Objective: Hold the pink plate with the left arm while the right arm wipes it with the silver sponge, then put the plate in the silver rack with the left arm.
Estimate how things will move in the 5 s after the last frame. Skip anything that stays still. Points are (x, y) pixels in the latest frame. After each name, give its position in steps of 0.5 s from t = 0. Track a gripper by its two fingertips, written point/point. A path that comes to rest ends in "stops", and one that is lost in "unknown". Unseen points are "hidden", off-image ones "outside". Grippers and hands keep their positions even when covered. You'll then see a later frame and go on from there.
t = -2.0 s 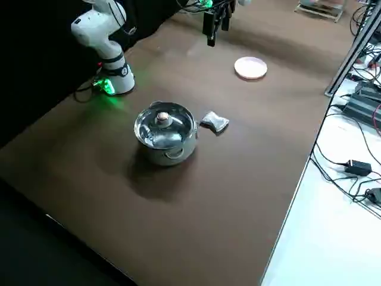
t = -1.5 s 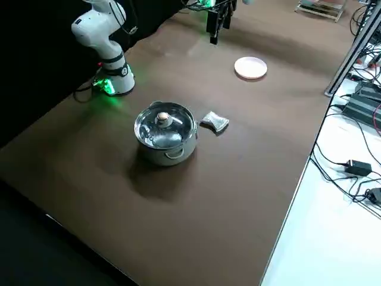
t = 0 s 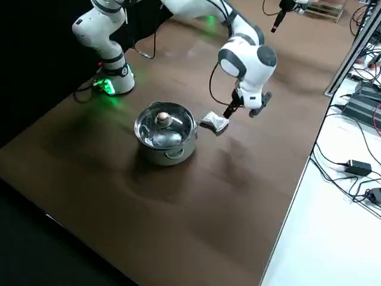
silver sponge: (214, 122) (214, 122) (214, 122) (214, 122) (223, 111) (234, 92) (244, 71) (248, 63) (247, 64) (246, 64) (248, 67)
robot's left gripper: (272, 31)/(275, 26) (259, 50)/(261, 45) (255, 56)/(257, 51) (253, 60)/(255, 56) (253, 60)/(254, 58) stops
robot's right gripper: (227, 116)/(237, 104) (213, 119)/(222, 110) (212, 121)/(219, 114) (214, 120)/(215, 118) (220, 112)/(221, 111) (239, 88)/(240, 87) (245, 66)/(246, 65) (250, 64)/(251, 64) (250, 66)/(251, 65) (246, 65)/(247, 64) (246, 64)/(247, 63)

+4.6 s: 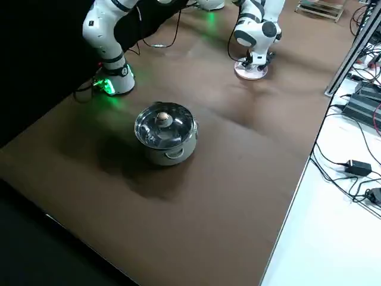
silver sponge: (246, 64) (248, 68) (250, 71) (251, 73) (248, 69) (245, 66) (246, 69) (248, 73) (250, 72) (251, 71) (247, 67)
robot's right gripper: (246, 64)/(247, 63) (247, 64)/(247, 63) (248, 72)/(249, 71) (255, 73)/(256, 72) (257, 68)/(257, 67) (248, 65)/(249, 65) (244, 70)/(245, 69) (251, 74)/(252, 73) (255, 70)/(256, 69) (252, 67)/(253, 66) (246, 65)/(247, 64)

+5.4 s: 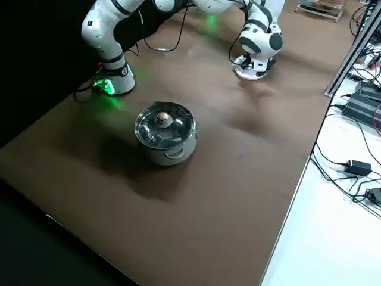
pink plate: (251, 68) (252, 67) (266, 50) (288, 25) (312, 0) hidden hidden hidden hidden hidden hidden
silver sponge: (242, 63) (234, 69) (220, 86) (208, 105) (207, 117) (208, 119) stops
robot's left gripper: (253, 60)/(253, 60) (255, 59)/(255, 59) (269, 40)/(269, 39) (290, 14)/(290, 14) outside outside outside outside outside outside outside
robot's right gripper: (243, 64)/(244, 63) (237, 65)/(238, 64) (221, 92)/(221, 91) (208, 107)/(208, 106) (209, 116)/(209, 115) (207, 119)/(212, 112) (211, 102)/(222, 88) (225, 64)/(236, 47) (220, 49)/(232, 31) (210, 45)/(222, 29) (202, 32)/(215, 16)

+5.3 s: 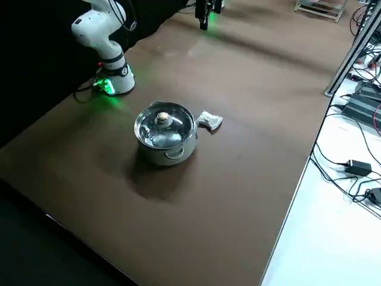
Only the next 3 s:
robot's right gripper: (206, 28)/(218, 13) (212, 29)/(224, 15) (211, 34)/(222, 20) stops

